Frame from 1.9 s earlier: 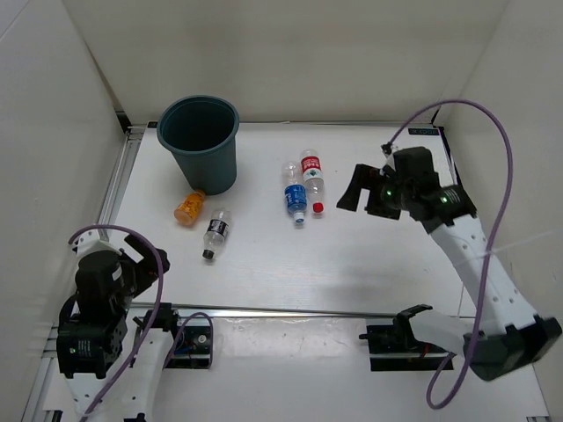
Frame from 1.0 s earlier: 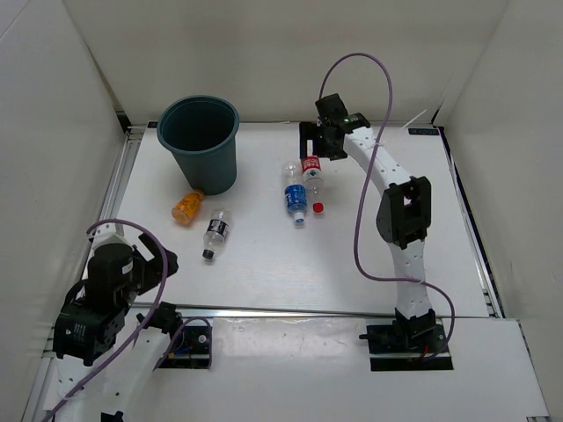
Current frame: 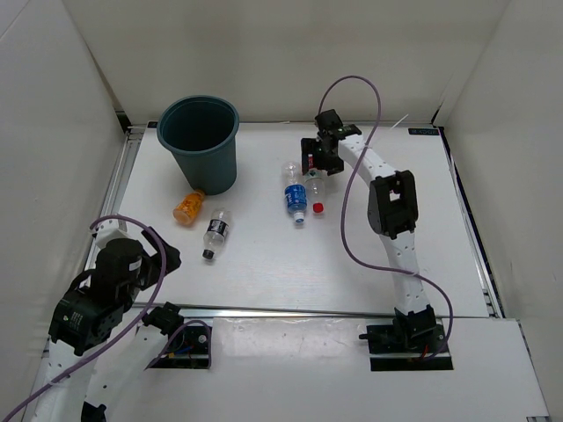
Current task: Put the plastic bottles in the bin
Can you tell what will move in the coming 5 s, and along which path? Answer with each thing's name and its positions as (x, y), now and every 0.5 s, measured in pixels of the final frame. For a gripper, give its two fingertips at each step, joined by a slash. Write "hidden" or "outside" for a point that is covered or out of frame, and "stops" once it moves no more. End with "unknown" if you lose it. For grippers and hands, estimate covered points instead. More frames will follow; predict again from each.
clear bottle with red label: (313, 178) (316, 162) (310, 131) (239, 108) (218, 82) (214, 87) (211, 104) (205, 138) (193, 140) (201, 141) (214, 147)
robot's left gripper: (147, 267)/(176, 250) (146, 267)/(175, 250) (146, 267)/(175, 250) (146, 267)/(175, 250) (149, 263)/(179, 246) (153, 257)/(184, 241) (158, 254)/(189, 239) (149, 249)/(180, 233) (156, 248)/(187, 233) (160, 249)/(191, 235) (159, 254)/(190, 240)
robot's right gripper: (305, 173)/(328, 174) (314, 177)/(327, 177) (293, 116)/(308, 116) (225, 102)/(239, 98) (206, 73)/(221, 68) (203, 88)/(217, 81) (196, 90)/(222, 76) (291, 53)/(327, 53) (286, 157)/(311, 153) (282, 159)/(306, 156) (281, 178)/(302, 174)

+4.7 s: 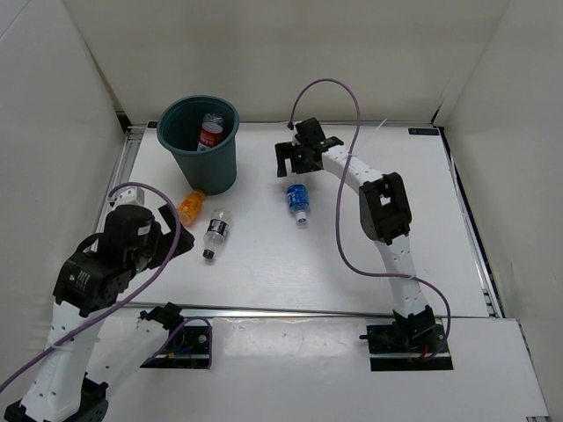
clear bottle with red label: (208, 141) (213, 146) (210, 142) (210, 143) (215, 146) (213, 147) (204, 146) (199, 147) stops
clear bottle with blue label: (296, 191) (298, 188) (300, 178) (252, 130) (211, 113) (214, 118) hidden hidden hidden hidden hidden
robot's left gripper: (160, 251)/(191, 237) (159, 254)/(190, 240) (160, 253)/(190, 239) (160, 250)/(190, 236) (158, 243)/(190, 231) (156, 238)/(190, 229) (146, 241)/(181, 231) (167, 203)/(202, 199) (205, 214)/(234, 216) (211, 226)/(239, 230) (216, 227)/(241, 231)
robot's right gripper: (280, 174)/(303, 170) (284, 180)/(299, 177) (286, 173)/(302, 171) (242, 95)/(260, 88) (187, 92)/(206, 81) (209, 82)/(227, 74) (200, 81)/(230, 70) (309, 148)/(342, 147) (344, 234)/(373, 231) (332, 263)/(357, 254) (329, 267)/(353, 256)

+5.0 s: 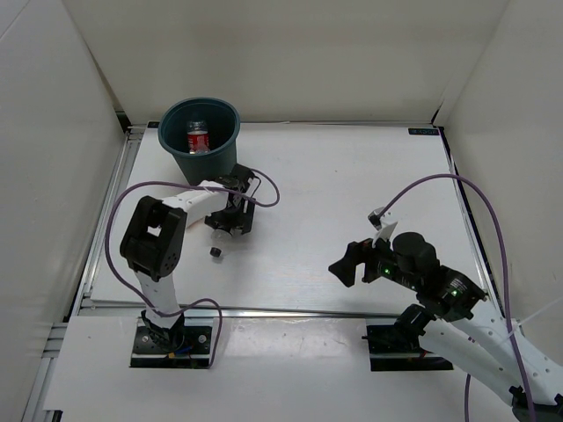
clear bottle with blue label: hidden hidden hidden hidden hidden (211, 156) (218, 150) (218, 145) stops
clear bottle with black label: (223, 230) (234, 226) (237, 118) hidden (195, 129) (195, 140) hidden (188, 153) stops
robot's left gripper: (216, 227)/(241, 232) (227, 224)/(243, 228) (238, 108)/(260, 111) (207, 72)/(227, 68) (176, 83)/(204, 73) (157, 102)/(189, 93) (166, 172)/(197, 176) (182, 193)/(207, 200) (175, 201)/(200, 208) (176, 201)/(200, 208) (179, 204)/(201, 211)
robot's right gripper: (329, 267)/(353, 255) (330, 266)/(355, 256) (331, 266)/(355, 256) (333, 269)/(356, 260) (332, 276)/(353, 265) (334, 270)/(357, 261) (341, 273)/(364, 264) (357, 267)/(383, 259) (357, 273)/(382, 262) stops

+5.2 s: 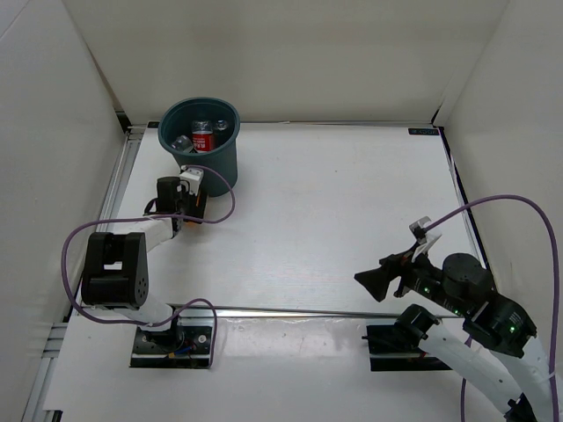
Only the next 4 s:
small orange bottle: (193, 209) hidden hidden (176, 165) (163, 110) (186, 106) (198, 124) (195, 130) (191, 135)
robot's left gripper: (179, 205)/(200, 210) (181, 205)/(201, 211) (175, 203)/(197, 207) (157, 175)/(183, 175) (148, 110)/(176, 108) (169, 106)/(192, 102) (161, 96)/(192, 91) (122, 164)/(157, 155) (127, 223)/(161, 214)
robot's right gripper: (356, 274)/(379, 260) (362, 272)/(385, 259) (364, 269)/(388, 257) (365, 269)/(389, 257) (367, 268)/(391, 257) (369, 269)/(393, 257) (367, 269)/(392, 257) (363, 260)/(391, 255) (362, 256)/(394, 257)

